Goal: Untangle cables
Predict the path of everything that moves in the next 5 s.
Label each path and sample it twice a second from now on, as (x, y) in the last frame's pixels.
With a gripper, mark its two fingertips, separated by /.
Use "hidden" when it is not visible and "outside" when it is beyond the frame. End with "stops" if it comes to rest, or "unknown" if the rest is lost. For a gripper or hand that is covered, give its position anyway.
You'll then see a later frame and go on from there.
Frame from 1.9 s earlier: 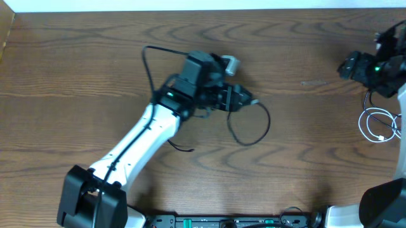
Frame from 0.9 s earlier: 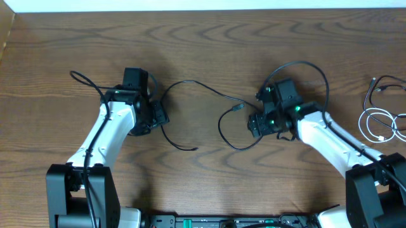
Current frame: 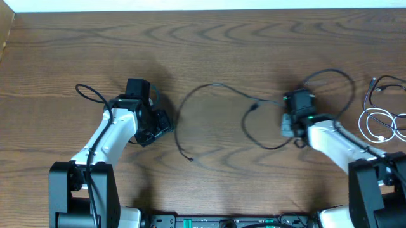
long black USB cable: (232, 118) (244, 94) (226, 100) (219, 102) (219, 102) (246, 91) (358, 56) (398, 79) (396, 61) (377, 42) (384, 67)
robot's left gripper: (156, 137)/(172, 128) (156, 136)/(172, 127) (165, 128)/(182, 121) (176, 125)/(192, 119) stops
robot's right gripper: (300, 126)/(300, 126) (284, 98)/(284, 98) (248, 104)/(254, 103) (253, 112)/(265, 112) (255, 112)/(265, 114) (275, 105)/(275, 105) outside outside outside (403, 18)/(403, 18) outside

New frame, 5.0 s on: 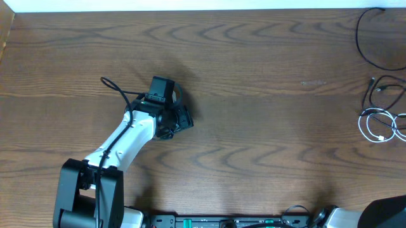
long black USB cable: (384, 67) (387, 68) (384, 98) stops
robot's left gripper: (176, 127)/(192, 121) (175, 127)/(192, 121) (175, 128)/(192, 121) (179, 119)/(196, 117) (158, 131)/(183, 131) (148, 142)/(175, 141) (142, 140)/(170, 139) (133, 141)/(166, 140) stops
robot's right gripper: outside outside outside (356, 70)/(383, 87) (304, 88)/(336, 91) (293, 122)/(323, 126) (293, 116)/(326, 118) (305, 124)/(342, 124) (303, 143)/(339, 144) (312, 128)/(351, 125) (315, 120)/(356, 117)

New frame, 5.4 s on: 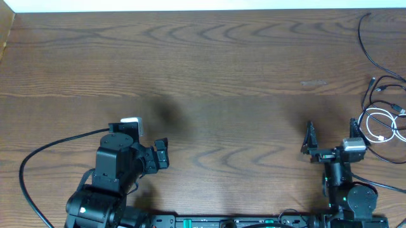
robot's left gripper: (133, 141)/(166, 140) (133, 141)/(166, 140) (133, 141)/(166, 140) (133, 141)/(166, 140) (132, 146)/(165, 145) (123, 142)/(158, 142) (132, 122)/(166, 131) (132, 119)/(167, 128) (134, 122)/(166, 134) (130, 125)/(163, 133) (127, 126)/(160, 131)
robot's right gripper: (310, 122)/(349, 120) (305, 128)/(341, 126) stops

